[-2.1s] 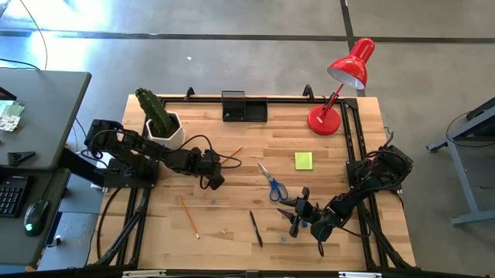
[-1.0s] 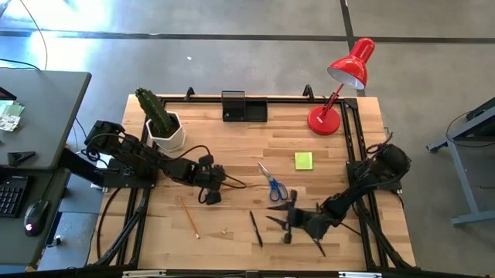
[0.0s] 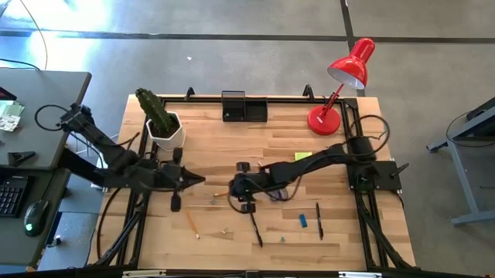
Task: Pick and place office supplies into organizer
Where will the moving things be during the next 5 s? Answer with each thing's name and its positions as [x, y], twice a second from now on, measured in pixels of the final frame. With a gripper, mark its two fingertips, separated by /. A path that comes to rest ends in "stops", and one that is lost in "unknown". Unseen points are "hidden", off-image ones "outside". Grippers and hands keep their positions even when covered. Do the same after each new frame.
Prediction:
robot's left gripper: [206, 179]/[206, 179] [204, 184]/[204, 184] [204, 187]/[204, 187] [204, 187]/[204, 187] [204, 187]/[204, 187] [204, 188]/[204, 188] [201, 193]/[201, 193] stops
robot's right gripper: [234, 194]/[233, 188] [228, 194]/[227, 188] [230, 196]/[229, 190] [234, 194]/[233, 188] [235, 194]/[235, 193] [232, 189]/[232, 188] [234, 183]/[234, 183] [236, 193]/[235, 187] [232, 195]/[231, 191] [237, 201]/[237, 198] [234, 193]/[234, 192]

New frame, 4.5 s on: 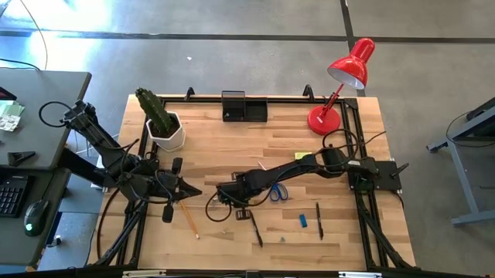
orange pencil: [235, 195] [235, 193] [234, 192] [234, 191] [234, 190] [234, 190] [235, 185] [236, 164] [240, 142] [238, 112] [236, 81]
robot's left gripper: [202, 193]/[202, 193] [202, 192]/[202, 193] [202, 192]/[202, 192] [202, 192]/[202, 192] [202, 192]/[202, 192] [202, 192]/[202, 192] [202, 193]/[202, 193] [201, 194]/[201, 194] [203, 187]/[203, 187] [200, 174]/[200, 174] [203, 154]/[203, 154]
robot's right gripper: [237, 201]/[237, 198] [234, 193]/[234, 192] [226, 184]/[225, 179] [230, 187]/[230, 184] [245, 191]/[244, 190] [246, 191]/[246, 191] [243, 182]/[243, 182] [236, 162]/[236, 162] [242, 144]/[242, 143] [237, 108]/[237, 108] [236, 82]/[236, 81]

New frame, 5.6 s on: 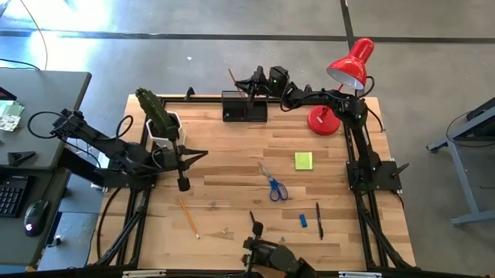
orange pencil: [237, 85] [234, 89] [232, 93] [230, 97] stops
robot's left gripper: [208, 151]/[208, 152] [209, 154]/[209, 154] [209, 154]/[209, 154] [208, 158]/[208, 158] [213, 161]/[213, 162] [238, 167]/[238, 167] [247, 177]/[247, 177] [250, 196]/[249, 197] [258, 211]/[252, 220] [258, 223]/[250, 230] [259, 226]/[251, 232]
robot's right gripper: [235, 86]/[235, 85] [235, 93]/[236, 89] [240, 104]/[241, 99] [261, 149]/[262, 144] [280, 162]/[283, 158] [289, 172]/[292, 168] [292, 179]/[296, 174] [293, 185]/[296, 180] [294, 198]/[296, 192] [293, 205]/[294, 200] [292, 211]/[293, 205]

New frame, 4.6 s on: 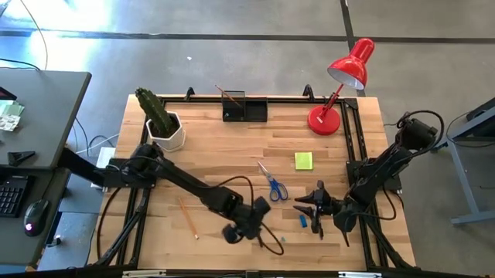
black pen: [256, 229] [256, 229] [257, 229] [260, 228] [272, 228] stops
robot's left gripper: [261, 225]/[253, 231] [260, 225]/[253, 231] [256, 225]/[253, 228] [255, 225]/[254, 226] [266, 225]/[266, 225] [265, 209]/[265, 209] [245, 186]/[245, 186] [218, 196]/[218, 196] [214, 200]/[213, 207] stops
robot's right gripper: [293, 207]/[294, 201] [292, 212]/[293, 205] [293, 214]/[293, 207] [293, 213]/[293, 207] [293, 214]/[293, 208] [298, 216]/[298, 210] [300, 212]/[300, 207] [299, 211]/[300, 205] [294, 212]/[295, 206] stops

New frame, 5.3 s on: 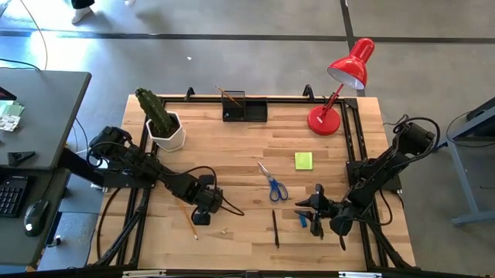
robot's left gripper: [214, 202]/[214, 204] [229, 190]/[229, 193] [243, 127]/[244, 130] [239, 107]/[241, 109] [237, 108]/[240, 113] [241, 161]/[242, 166] [230, 213]/[231, 219] [227, 226]/[230, 236] [224, 225]/[229, 234] [219, 230]/[223, 240] [222, 225]/[226, 234]
robot's right gripper: [294, 211]/[295, 205] [294, 211]/[295, 206] [294, 211]/[295, 205] [294, 211]/[295, 205] [294, 211]/[295, 205] [295, 211]/[295, 205] [293, 212]/[294, 206] [288, 204]/[288, 198] stops

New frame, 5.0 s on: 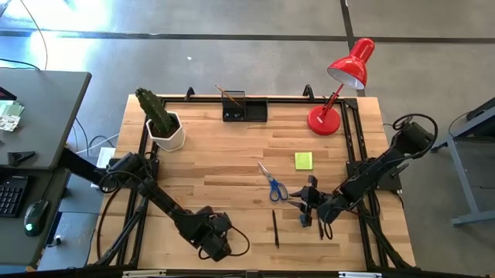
robot's left gripper: [222, 225]/[226, 234] [221, 213]/[224, 223] [221, 203]/[223, 213] [224, 208]/[224, 218] [223, 210]/[222, 220] [221, 214]/[220, 216] stops

